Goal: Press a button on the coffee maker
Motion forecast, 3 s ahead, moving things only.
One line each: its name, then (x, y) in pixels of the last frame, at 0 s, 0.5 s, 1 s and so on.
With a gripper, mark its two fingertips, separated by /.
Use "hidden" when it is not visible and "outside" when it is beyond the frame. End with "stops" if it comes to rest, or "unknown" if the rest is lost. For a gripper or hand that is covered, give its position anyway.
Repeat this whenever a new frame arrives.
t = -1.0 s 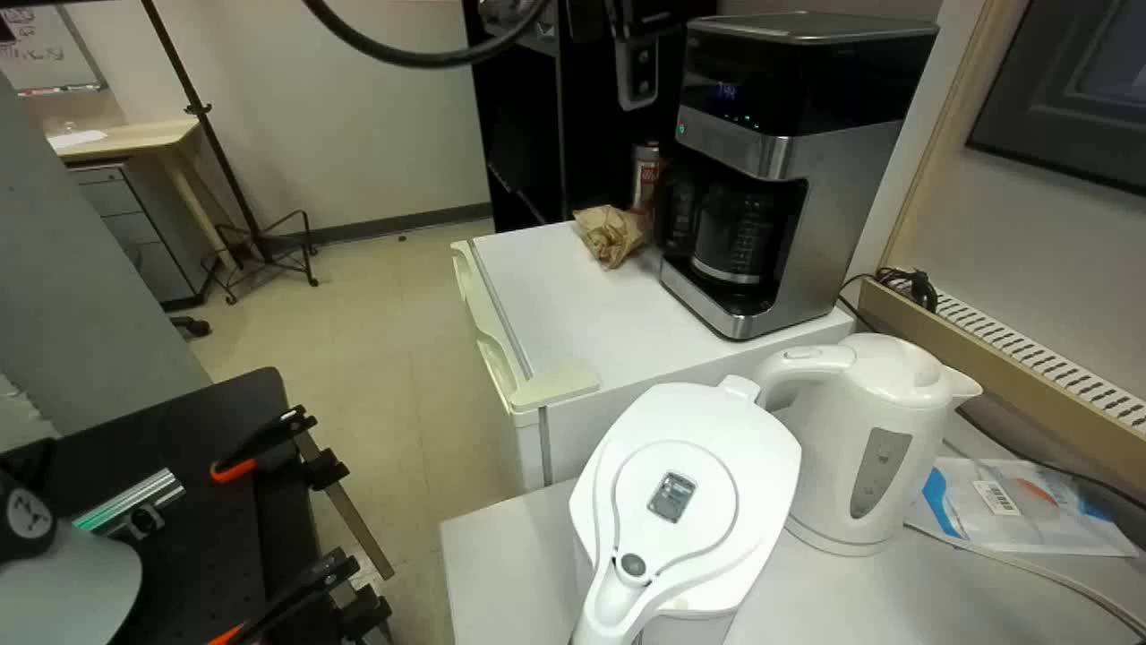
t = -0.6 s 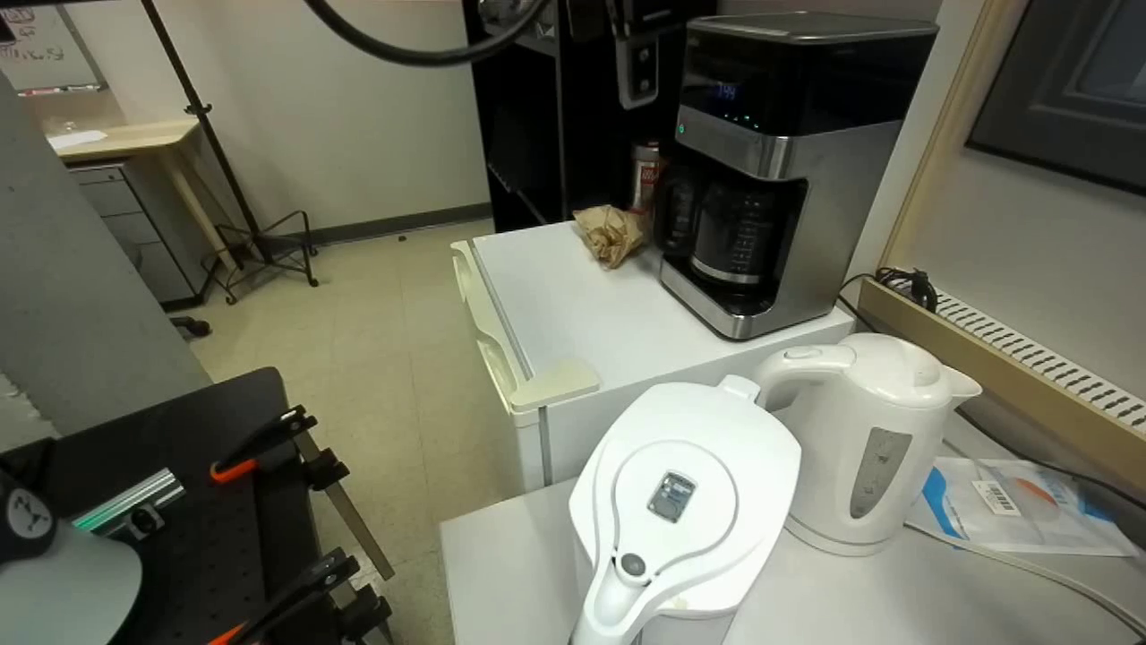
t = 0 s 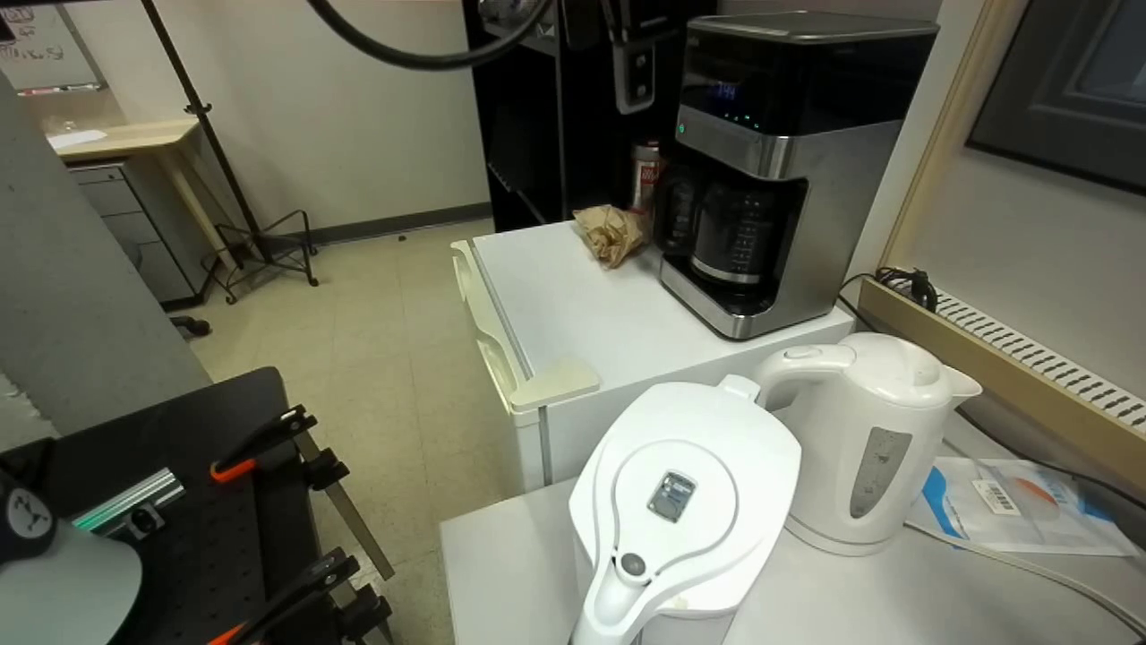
gripper: (636, 109)/(589, 55) (648, 138)/(590, 118) (678, 154)/(648, 164) (712, 139)/(711, 139) (727, 138)/(726, 139) (746, 139)/(745, 140) (748, 140)/(748, 140)

